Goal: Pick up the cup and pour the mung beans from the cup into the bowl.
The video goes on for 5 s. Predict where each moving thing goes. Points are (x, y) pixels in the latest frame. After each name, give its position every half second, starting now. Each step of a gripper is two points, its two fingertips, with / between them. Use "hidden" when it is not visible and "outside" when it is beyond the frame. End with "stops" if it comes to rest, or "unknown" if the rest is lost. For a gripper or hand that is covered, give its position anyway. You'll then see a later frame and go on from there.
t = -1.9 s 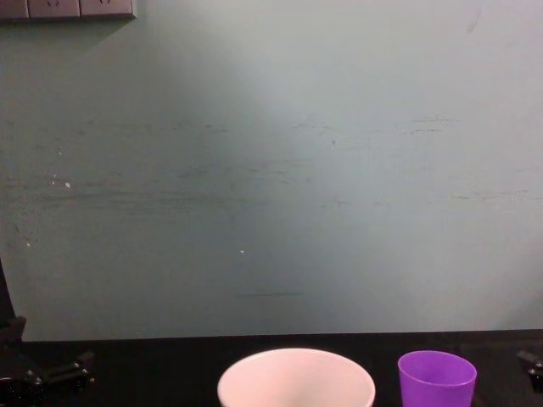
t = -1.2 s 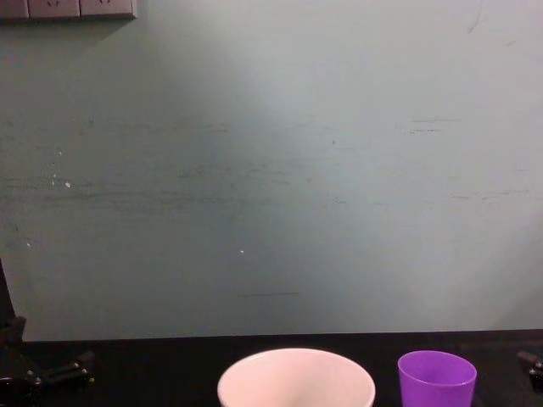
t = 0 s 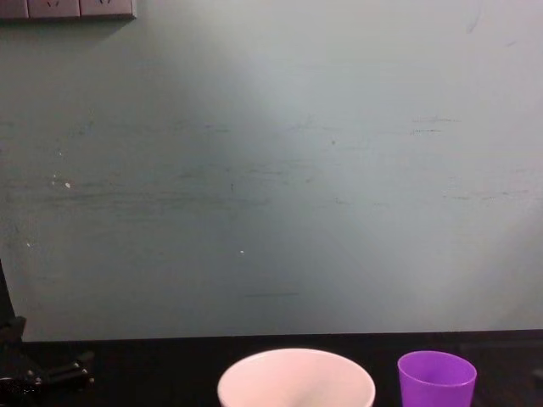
purple plastic cup: (436, 399) (436, 399) (436, 399) (442, 374) (439, 314) stops
robot's right gripper: outside/(537, 375) outside/(480, 377) (396, 396)/(456, 369) (404, 360)/(450, 341) (400, 297)/(444, 277) stops

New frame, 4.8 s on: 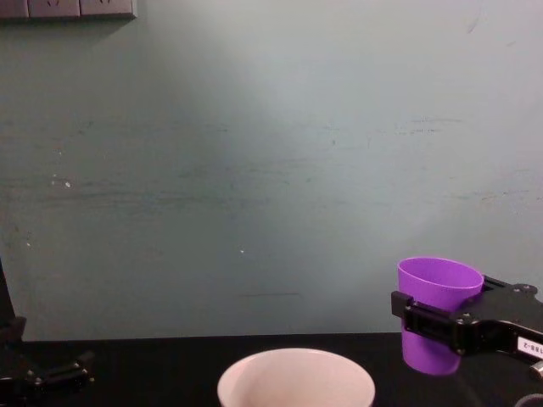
purple plastic cup: (436, 315) (436, 315) (436, 315) (436, 315) (436, 315) (428, 312) (401, 301) (362, 297) (346, 305) (339, 314) (334, 316)
robot's right gripper: (398, 298)/(442, 279) (398, 298)/(442, 279) (398, 298)/(442, 279) (398, 298)/(442, 279) (398, 298)/(442, 279) (396, 298)/(440, 277) (366, 312)/(399, 266) (335, 321)/(350, 261) (329, 341)/(329, 278) (327, 349)/(317, 286) (325, 352)/(308, 292)

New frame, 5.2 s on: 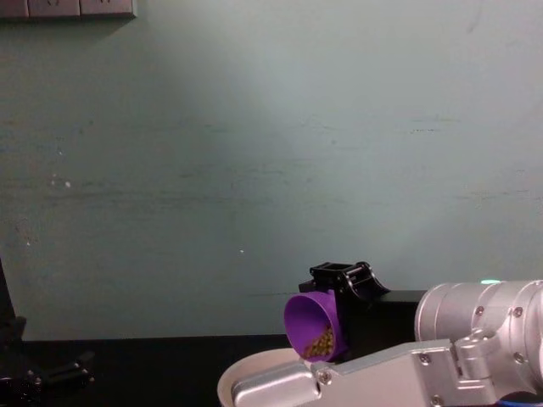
purple plastic cup: (332, 315) (333, 314) (335, 313) (336, 312) (333, 312) (332, 312) (332, 313) (330, 317) (331, 317) (325, 314) (314, 308)
mung beans: (322, 343) (323, 343) (323, 342) (325, 340) (321, 341) (319, 342) (318, 344) (313, 354) (319, 351) (322, 349) hidden
robot's right gripper: (324, 352)/(306, 292) (325, 352)/(306, 292) (327, 349)/(307, 290) (328, 347)/(308, 289) (325, 347)/(304, 289) (324, 347)/(302, 289) (325, 348)/(302, 291) (325, 352)/(298, 297) (326, 354)/(298, 299) (327, 347)/(292, 299) (320, 338)/(269, 310)

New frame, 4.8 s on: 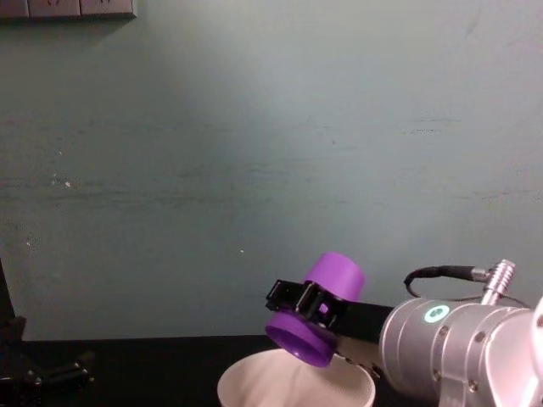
purple plastic cup: (316, 310) (310, 305) (313, 297) (360, 249) (406, 239) (420, 257) (422, 262) (429, 262) (439, 274) (442, 327) (438, 373)
robot's right gripper: (322, 341)/(275, 307) (319, 333)/(265, 312) (321, 326)/(266, 304) (346, 283)/(330, 225) (380, 250)/(408, 195) (383, 259)/(428, 223) (384, 263)/(428, 227) (383, 262)/(428, 226) (407, 258)/(454, 237) (406, 312)/(448, 294) (402, 360)/(442, 341)

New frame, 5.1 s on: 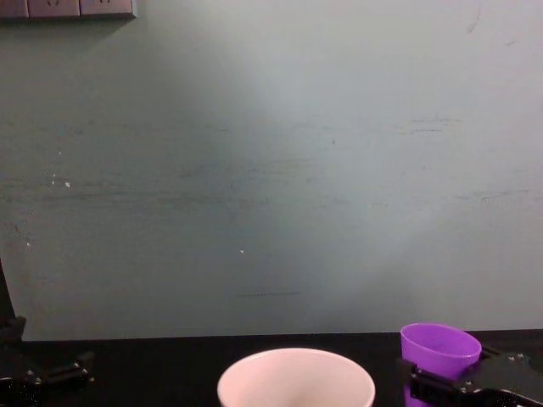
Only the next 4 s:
purple plastic cup: (437, 378) (437, 396) stops
robot's right gripper: (401, 366)/(441, 346) (401, 377)/(447, 353) (398, 369)/(453, 341) (406, 280)/(465, 254) (498, 252)/outside (510, 338)/outside (507, 348)/outside stops

